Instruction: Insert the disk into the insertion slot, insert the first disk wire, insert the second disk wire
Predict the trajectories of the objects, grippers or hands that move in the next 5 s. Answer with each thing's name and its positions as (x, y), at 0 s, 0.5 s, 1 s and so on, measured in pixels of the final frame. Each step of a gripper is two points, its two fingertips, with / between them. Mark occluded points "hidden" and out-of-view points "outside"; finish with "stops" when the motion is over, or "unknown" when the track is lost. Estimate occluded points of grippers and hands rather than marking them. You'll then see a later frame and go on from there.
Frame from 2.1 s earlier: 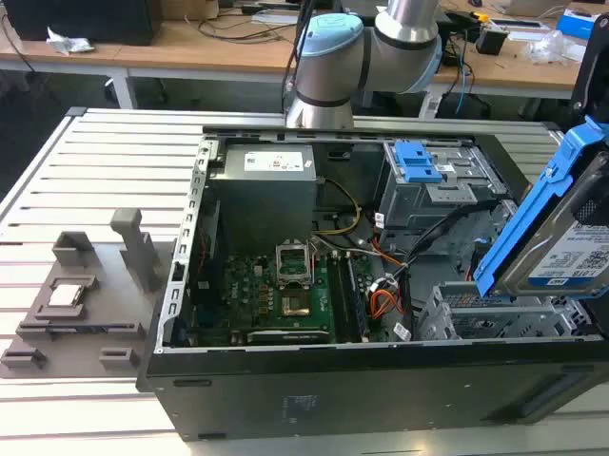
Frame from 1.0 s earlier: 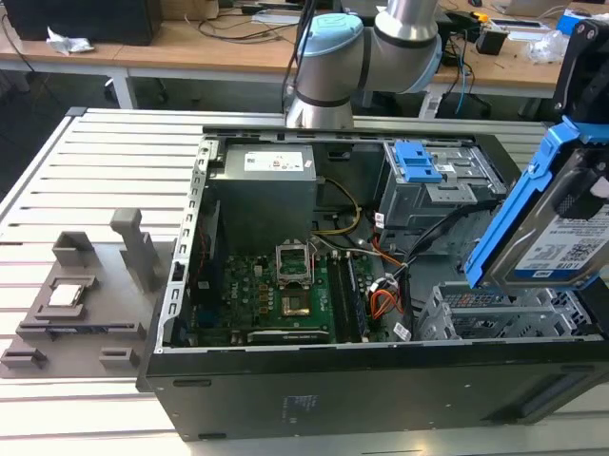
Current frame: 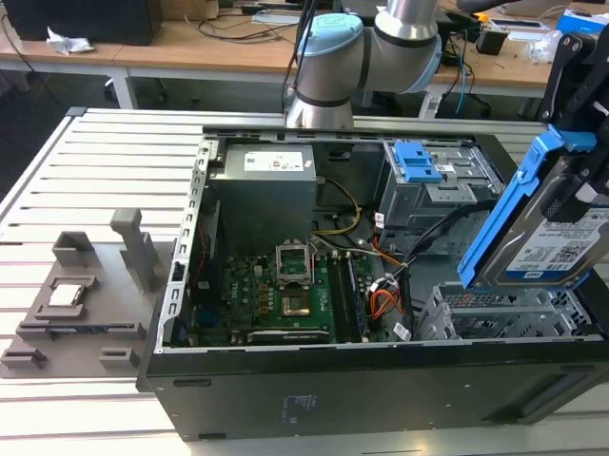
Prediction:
hard disk in blue caddy: (559, 217) (556, 221) (552, 224) (548, 222) (545, 221) (541, 220) (536, 224) (533, 228) (532, 232) (533, 235) (533, 239)
gripper: (541, 191)/(558, 216) (538, 196)/(555, 221) (534, 202)/(550, 227) (531, 206)/(547, 231) (525, 204)/(541, 228) (520, 198)/(534, 222) (515, 202)/(530, 225) (513, 206)/(527, 230) (512, 210)/(525, 234) (513, 214)/(527, 237) (514, 219)/(529, 243)

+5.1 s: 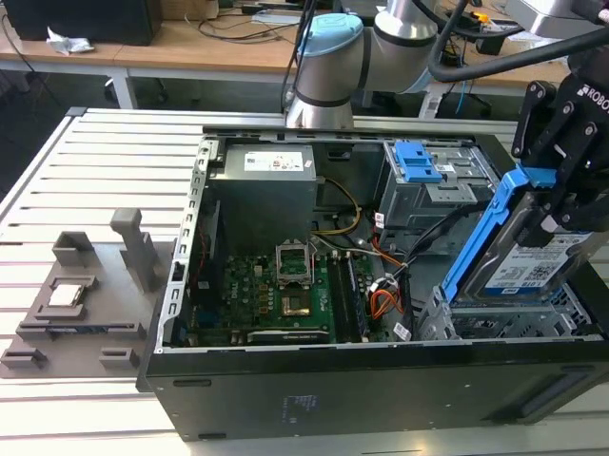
hard disk in blue caddy: (533, 240) (530, 245) (527, 250) (522, 255) (518, 262) (515, 266) (507, 279) (491, 308) (488, 313) stops
gripper: (514, 219)/(528, 243) (511, 224)/(525, 248) (509, 228)/(522, 252) (505, 233)/(519, 257) (501, 241)/(513, 265) (496, 248)/(508, 272) (496, 249)/(508, 273) (494, 246)/(509, 276) (496, 251)/(506, 271) (501, 261)/(501, 261) (501, 261)/(501, 261)

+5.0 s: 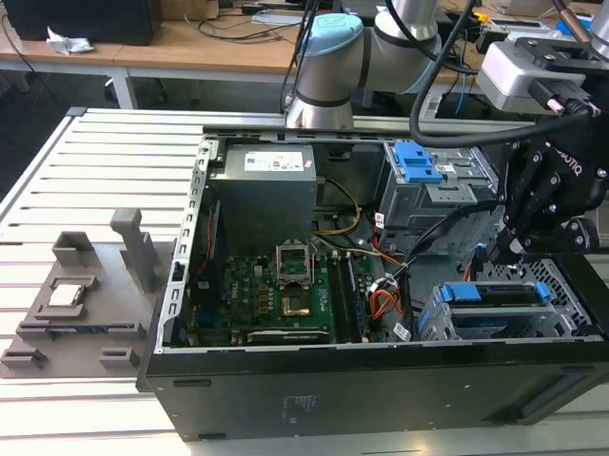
gripper: (501, 261)/(501, 261) (503, 261)/(503, 262) (514, 260)/(515, 261) (518, 248)/(519, 248) (514, 236)/(515, 237) (511, 231)/(512, 231) (509, 230)/(509, 230) (518, 231)/(518, 231) (529, 232)/(530, 233) (541, 233)/(541, 234) (542, 233)/(543, 234)

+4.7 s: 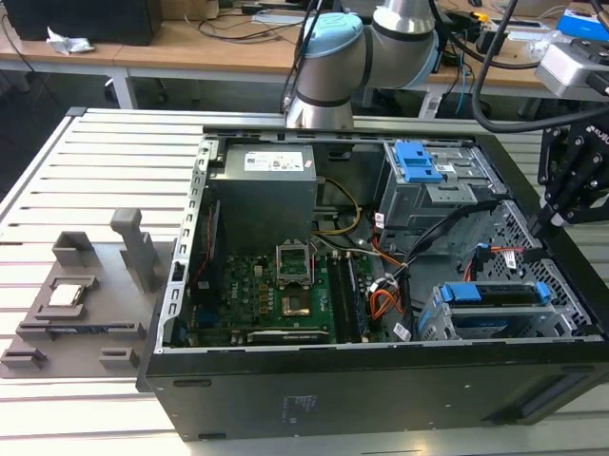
gripper: (542, 233)/(543, 234) (542, 233)/(543, 234) (537, 224)/(549, 243) (536, 223)/(552, 246) (535, 223)/(555, 246) (535, 224)/(556, 247) (535, 224)/(556, 247) (534, 225)/(555, 248) (532, 229)/(554, 252) (526, 235)/(547, 258) (521, 240)/(543, 262)

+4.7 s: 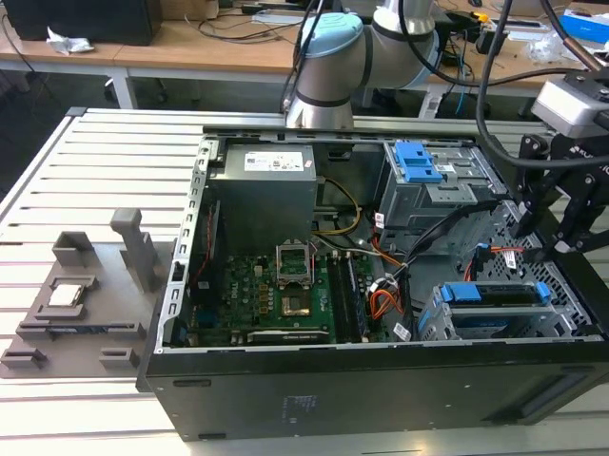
gripper: (524, 237)/(545, 259) (519, 242)/(541, 265) (521, 252)/(547, 273) (519, 250)/(546, 270) (519, 251)/(546, 271) (519, 251)/(546, 271) (528, 259)/(535, 265) (529, 260)/(534, 264) (519, 260)/(524, 264) (516, 263)/(521, 267) (522, 275)/(527, 279)

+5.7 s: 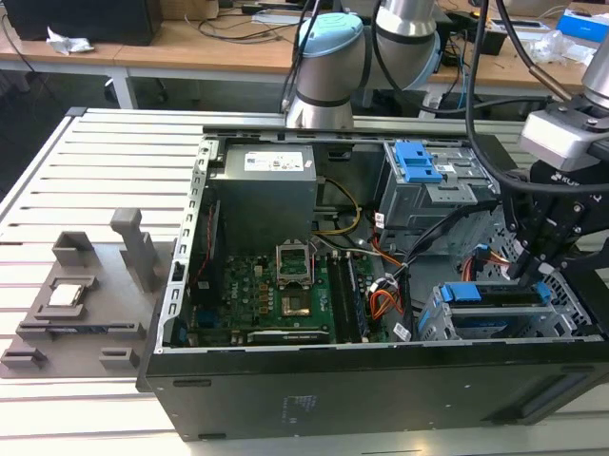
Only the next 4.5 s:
gripper: (523, 278)/(528, 282) (514, 268)/(519, 272) (512, 267)/(516, 272) (511, 267)/(515, 272) (510, 267)/(513, 271) (509, 266)/(512, 271) (509, 265)/(511, 270) (504, 264)/(506, 269) (505, 273)/(508, 278) (509, 278)/(511, 283)

